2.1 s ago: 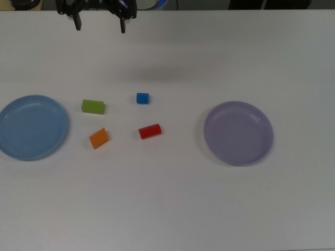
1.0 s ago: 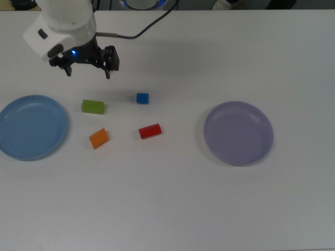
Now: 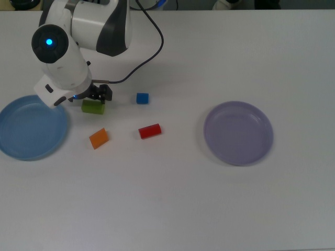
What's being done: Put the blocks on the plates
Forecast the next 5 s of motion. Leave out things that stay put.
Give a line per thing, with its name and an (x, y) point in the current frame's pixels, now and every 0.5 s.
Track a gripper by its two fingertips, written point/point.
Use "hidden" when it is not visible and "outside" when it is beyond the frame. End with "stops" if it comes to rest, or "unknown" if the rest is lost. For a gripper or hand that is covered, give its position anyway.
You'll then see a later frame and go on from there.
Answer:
green rectangular block: (93, 107) (94, 107) (82, 104) (42, 102) (35, 115) (36, 119) stops
orange block: (99, 139) (99, 139) (99, 139) (99, 139) (99, 139) (99, 139) (99, 139) (99, 139) (100, 140) (98, 142) (67, 135)
gripper: (73, 100)/(103, 102) (82, 106)/(105, 107) (78, 105)/(100, 106) (31, 100)/(54, 102) (26, 114)/(48, 116) (18, 112)/(50, 115) (35, 98)/(65, 111) (82, 104)/(102, 126) (95, 129)/(111, 149) (100, 140)/(106, 149) (62, 130)/(68, 138)

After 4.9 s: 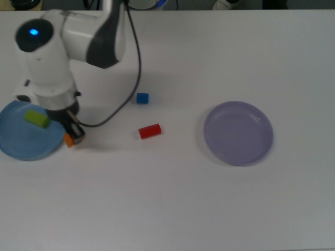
orange block: (73, 137) (29, 120) (27, 129) (26, 133) stops
red cylinder block: (150, 131) (150, 131) (150, 131) (150, 131) (150, 131) (150, 131) (150, 131) (149, 134) (178, 132) (215, 127) (223, 128)
gripper: (73, 134)/(79, 142) (27, 117)/(32, 125) (24, 122)/(31, 134) (47, 112)/(62, 133) (112, 111)/(132, 130) (149, 116)/(167, 133) (149, 124)/(163, 138) (150, 131)/(157, 137) (178, 130)/(187, 135) (216, 122)/(228, 123) (215, 124)/(231, 123)

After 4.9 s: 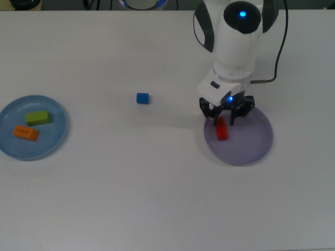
red cylinder block: (221, 128) (227, 128) (229, 127) (225, 128) (228, 128) (226, 128) (227, 128) (227, 128) (228, 128) (229, 128) (235, 127)
blue cube: (142, 98) (142, 98) (142, 98) (142, 98) (142, 98) (142, 98) (138, 99) (175, 97) (219, 116) (227, 123) (218, 129)
gripper: (217, 123)/(231, 122) (218, 122)/(238, 121) (181, 99)/(207, 100) (136, 96)/(166, 98) (128, 92)/(157, 94) (134, 93)/(151, 94) (132, 94)/(144, 95) (166, 92)/(179, 91) (215, 115)/(228, 113) (219, 120)/(238, 119) (208, 112)/(240, 112)

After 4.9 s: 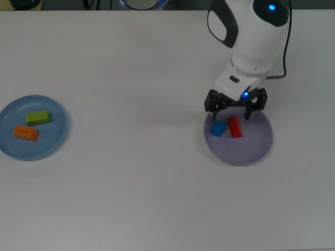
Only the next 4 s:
gripper: (214, 117)/(245, 117) (155, 82)/(188, 90) (103, 31)/(140, 41) (84, 10)/(122, 18) (87, 10)/(126, 15) (85, 6)/(126, 12) (75, 3)/(117, 11) (78, 6)/(120, 13) (86, 8)/(126, 14)

